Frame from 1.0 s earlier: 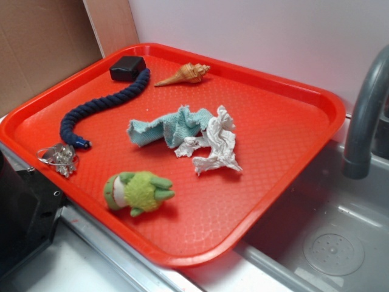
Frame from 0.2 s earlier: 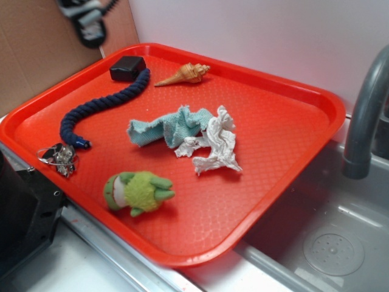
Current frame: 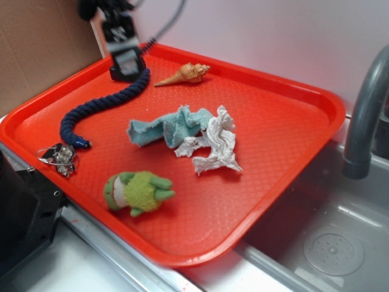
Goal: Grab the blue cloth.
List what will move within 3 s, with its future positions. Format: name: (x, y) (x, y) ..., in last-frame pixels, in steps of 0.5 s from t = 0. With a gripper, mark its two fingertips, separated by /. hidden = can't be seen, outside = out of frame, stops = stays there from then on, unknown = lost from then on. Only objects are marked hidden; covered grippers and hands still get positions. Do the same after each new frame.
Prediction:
light blue cloth: (171, 127) (171, 127) (171, 127) (171, 128) (154, 116) (113, 82) (72, 47)
robot's right gripper: (135, 51)/(139, 74) (184, 111)/(173, 139) (182, 113)/(173, 142) (183, 120)/(178, 148) (177, 138)/(175, 151) (150, 106)/(151, 115) (67, 16)/(74, 20)

